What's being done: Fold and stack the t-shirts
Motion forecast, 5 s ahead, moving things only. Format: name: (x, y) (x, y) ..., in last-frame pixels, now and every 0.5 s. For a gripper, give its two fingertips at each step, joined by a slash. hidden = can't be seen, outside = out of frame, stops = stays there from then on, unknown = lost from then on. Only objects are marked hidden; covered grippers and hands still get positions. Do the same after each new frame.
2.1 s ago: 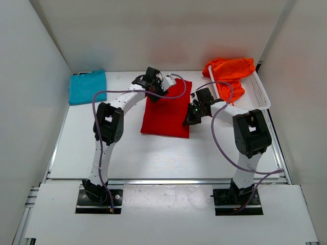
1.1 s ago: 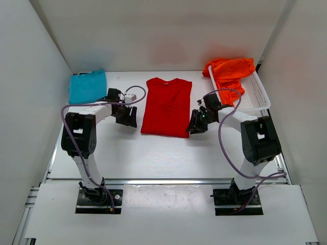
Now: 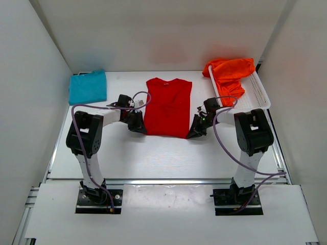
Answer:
red t-shirt: (167, 108) (164, 117) (164, 135) (166, 142) (168, 133) (175, 125) (181, 117) (181, 117) (181, 117) (173, 124) (162, 127)
robot's left gripper: (146, 133)/(147, 133) (143, 144)/(144, 144) (133, 156)/(134, 157) (132, 148)/(133, 149) (144, 118)/(145, 119) (155, 102)/(156, 103) (174, 98)/(175, 98) (162, 94)/(173, 97) (160, 110)/(167, 113) (150, 128)/(156, 130) (135, 116)/(145, 117)
robot's right gripper: (187, 137)/(187, 137) (184, 142)/(184, 142) (183, 173)/(183, 173) (181, 171)/(181, 171) (188, 140)/(188, 140) (193, 130)/(193, 130) (202, 122)/(202, 123) (207, 117)/(209, 120) (195, 131)/(200, 136) (192, 130)/(194, 132) (193, 124)/(197, 126)

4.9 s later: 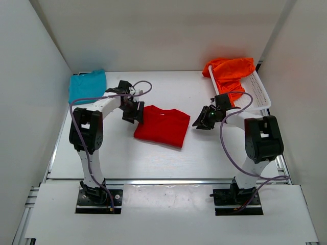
red t-shirt: (162, 127) (162, 127) (162, 127) (162, 127) (162, 127) (162, 127) (151, 119) (129, 103) (107, 87) (96, 86) (89, 87)
robot's left gripper: (134, 123)/(144, 123) (140, 113)/(151, 116) (131, 113)/(143, 115) (136, 117)/(150, 120) (139, 123)/(151, 125) (152, 128)/(152, 128) (130, 96)/(131, 96) (109, 84)/(110, 85) (89, 73)/(91, 73) (72, 78)/(73, 78) (62, 82)/(74, 82)
robot's right gripper: (193, 125)/(197, 127) (189, 125)/(193, 128) (188, 124)/(192, 126) (186, 125)/(191, 128) (183, 127)/(188, 129) (182, 127)/(186, 129) (195, 120)/(199, 123) (199, 121)/(204, 124) (198, 122)/(203, 125) (198, 123)/(203, 126) (196, 125)/(201, 128)

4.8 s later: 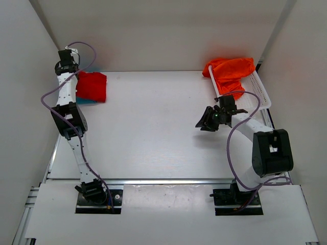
orange t-shirt: (229, 78) (229, 78) (229, 78) (229, 78) (230, 78) (230, 78) (230, 79) (229, 79) (222, 72) (202, 51) (167, 109)
robot's left gripper: (68, 78)/(70, 78) (53, 83)/(70, 84) (99, 88)/(115, 95) (132, 127)/(143, 136) (135, 122)/(147, 129) (126, 123)/(138, 130) (131, 121)/(142, 129) (126, 120)/(138, 129) (114, 115)/(127, 121) (106, 104)/(120, 107) (109, 108)/(123, 112)
robot's right gripper: (196, 126)/(201, 128) (193, 125)/(198, 127) (202, 109)/(207, 111) (235, 87)/(243, 91) (237, 78)/(244, 83) (235, 63)/(244, 73) (227, 74)/(236, 84) (229, 80)/(229, 80) (228, 47)/(228, 47) outside (193, 106)/(208, 109)

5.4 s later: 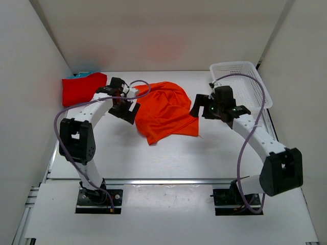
orange t-shirt: (166, 111) (166, 111) (166, 109) (169, 101) (151, 99) (148, 109) (148, 110) (147, 110) (151, 99) (162, 75) (159, 101)
robot's left gripper: (119, 117)/(133, 124) (140, 133)/(149, 137) (140, 129)/(140, 129) (143, 78)/(143, 78) (92, 88)/(106, 90) (125, 122)/(135, 132) (125, 137)/(132, 143) (125, 140)/(125, 140) (106, 101)/(106, 101) (85, 47)/(85, 47) (96, 74)/(96, 74)
robot's right gripper: (191, 112)/(206, 114) (190, 125)/(205, 126) (192, 125)/(192, 125) (194, 96)/(194, 96) (141, 117)/(146, 105) (187, 96)/(193, 95) (182, 120)/(189, 120) (183, 119)/(185, 119) (198, 101)/(198, 101) (226, 45)/(226, 45) (217, 57)/(217, 57)

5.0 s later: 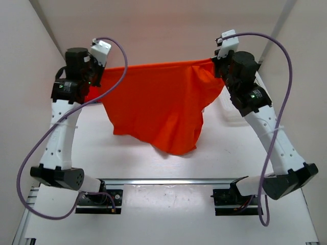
orange t-shirt: (159, 102) (158, 113) (159, 117) stops
robot's left gripper: (96, 74)/(96, 74) (110, 80)/(116, 82) (101, 115)/(111, 119) (100, 135)/(111, 136) (109, 134)/(116, 134) (116, 133)/(116, 133) (111, 127)/(111, 127) (112, 119)/(112, 119) (111, 128)/(111, 128) (111, 130)/(111, 130) (110, 131)/(110, 131)
robot's right gripper: (217, 58)/(217, 58) (197, 71)/(203, 70) (196, 96)/(203, 94) (201, 145)/(206, 144) (199, 149)/(206, 148) (190, 139)/(198, 138) (196, 132)/(196, 132) (182, 106)/(186, 105) (193, 113)/(196, 113) (190, 130)/(195, 132) (189, 130)/(190, 131)

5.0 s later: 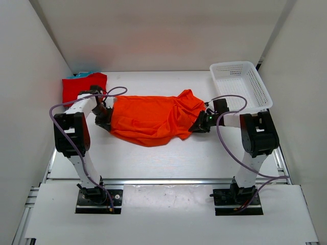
orange t-shirt: (157, 117) (157, 85) (154, 88) (157, 102) (160, 116) (159, 94) (161, 113) (161, 127) (159, 128) (159, 127) (157, 122)
robot's left gripper: (110, 131)/(110, 131) (97, 64)/(97, 64) (100, 101)/(100, 101) (102, 158)/(102, 158) (100, 146)/(100, 146) (102, 78)/(102, 78) (104, 145)/(109, 146) (106, 137)/(113, 140) (102, 109)/(110, 111) (109, 114)/(109, 114) (106, 90)/(106, 90)
robot's right gripper: (189, 130)/(190, 131) (205, 56)/(205, 56) (205, 105)/(205, 105) (203, 150)/(203, 150) (201, 140)/(201, 140) (216, 73)/(216, 73) (204, 146)/(204, 146) (203, 144)/(203, 144) (203, 147)/(203, 147) stops

